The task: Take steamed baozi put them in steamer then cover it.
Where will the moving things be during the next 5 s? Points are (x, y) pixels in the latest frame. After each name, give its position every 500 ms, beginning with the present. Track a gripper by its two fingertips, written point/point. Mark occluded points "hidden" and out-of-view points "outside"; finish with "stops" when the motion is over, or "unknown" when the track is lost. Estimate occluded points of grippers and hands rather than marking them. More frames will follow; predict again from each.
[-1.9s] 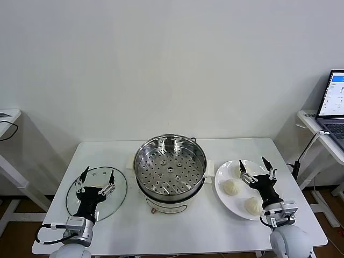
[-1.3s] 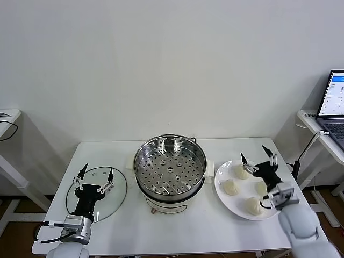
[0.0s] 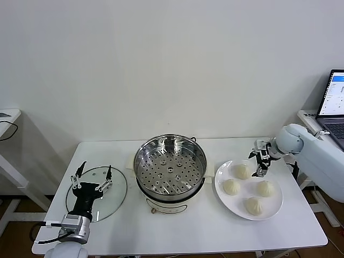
white baozi: (242, 171) (242, 171) (242, 171) (235, 159) (228, 146) (221, 134) (190, 139) (176, 146) (173, 151) (173, 154) (173, 155)
robot's left gripper: (84, 163)/(110, 166) (82, 163)/(108, 167) (82, 163)/(108, 167) (81, 163)/(107, 166) (80, 163)/(107, 167) (78, 164)/(105, 167) (75, 164)/(102, 168) stops
robot's right gripper: (252, 160)/(255, 178) (247, 162)/(250, 179) (245, 164)/(248, 179) (245, 165)/(247, 178) (240, 146)/(246, 160) (210, 128)/(225, 138) (176, 136)/(193, 139) (171, 147)/(187, 148) (169, 151)/(184, 153) (166, 148)/(186, 151) (196, 134)/(214, 146)

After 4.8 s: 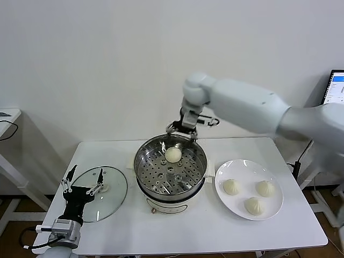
white baozi: (231, 187) (231, 187) (231, 187) (231, 187) (231, 187) (231, 187) (233, 184) (233, 163) (200, 154) (170, 156) (157, 163)
robot's right gripper: (178, 136)/(198, 143) (224, 143)/(238, 159) (237, 163)/(246, 181) (238, 174)/(244, 192) (235, 179)/(239, 197) (233, 181)/(236, 195) (237, 176)/(241, 190) (233, 153)/(238, 169) (199, 145)/(203, 162) (169, 149)/(173, 166) (157, 156)/(160, 171)

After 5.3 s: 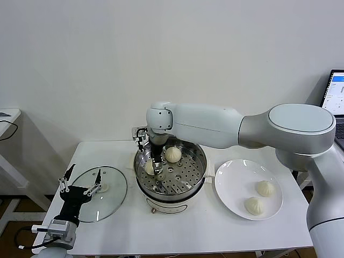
white baozi: (254, 206) (254, 206) (254, 206) (254, 206) (254, 206) (254, 206) (254, 206) (254, 203) (242, 168) (221, 143) (192, 145)
robot's right gripper: (156, 159)/(159, 175) (170, 147)/(173, 166) (224, 152)/(231, 171) (252, 175)/(261, 195) (256, 193)/(265, 212) (254, 195)/(263, 215) (253, 198)/(262, 215) (254, 196)/(260, 211) (246, 162)/(253, 177) (216, 130)/(228, 143) (184, 142)/(201, 147)

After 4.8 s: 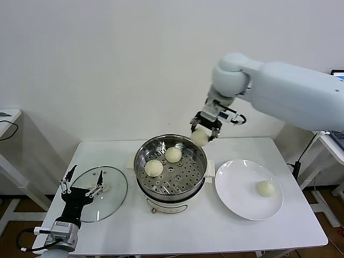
white baozi: (200, 137) (181, 156) (176, 171) (172, 183) stops
robot's right gripper: (194, 134)/(210, 143) (175, 158)/(193, 160) (168, 174)/(186, 173) (166, 183)/(183, 182) (165, 184)/(185, 183) (173, 164)/(195, 167) (221, 147)/(239, 162) (258, 161)/(269, 179) (267, 175)/(277, 193) (267, 178)/(275, 196) (266, 181)/(274, 198)

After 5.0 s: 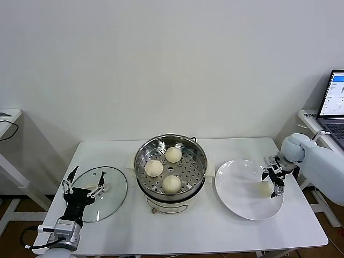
white baozi: (265, 189) (265, 189) (265, 188) (264, 171) (239, 152) (214, 156) (190, 160) (189, 163) (188, 165) stops
robot's left gripper: (76, 167)/(102, 172) (77, 168)/(103, 173) (77, 167)/(103, 172) (76, 165)/(103, 170) (75, 161)/(102, 167) (72, 160)/(100, 166) (71, 162)/(98, 167) (70, 162)/(97, 167) stops
robot's right gripper: (266, 181)/(274, 198) (265, 183)/(273, 198) (266, 183)/(273, 197) (263, 167)/(270, 181) (239, 146)/(245, 162) (207, 147)/(214, 163) (192, 154)/(198, 168) (190, 158)/(196, 172) (189, 157)/(196, 173) (191, 150)/(198, 167) (198, 133)/(201, 152)

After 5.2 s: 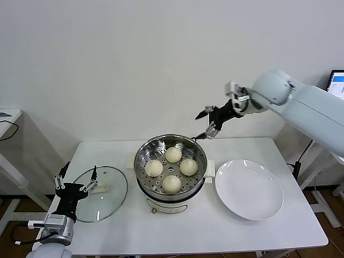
round glass lid: (97, 194) (97, 194) (97, 194) (97, 194) (97, 194) (97, 194) (97, 194) (97, 194) (97, 192) (86, 184) (77, 174)
robot's left gripper: (67, 163)/(95, 167) (67, 162)/(94, 165) (69, 163)/(96, 166) (72, 170)/(96, 177) (87, 183)/(98, 194) (91, 183)/(97, 194) (92, 176)/(98, 187) (94, 172)/(98, 181) (97, 175)/(98, 178) (87, 169)/(88, 170) (80, 146)/(81, 148)
robot's right gripper: (200, 120)/(199, 139) (225, 99)/(210, 113) (248, 132)/(227, 137) (256, 162)/(234, 162) (254, 169)/(232, 167) (250, 173)/(228, 171) (249, 174)/(228, 173) (249, 176)/(227, 174) (248, 176)/(226, 175) (249, 173)/(227, 172) (249, 171)/(227, 169)

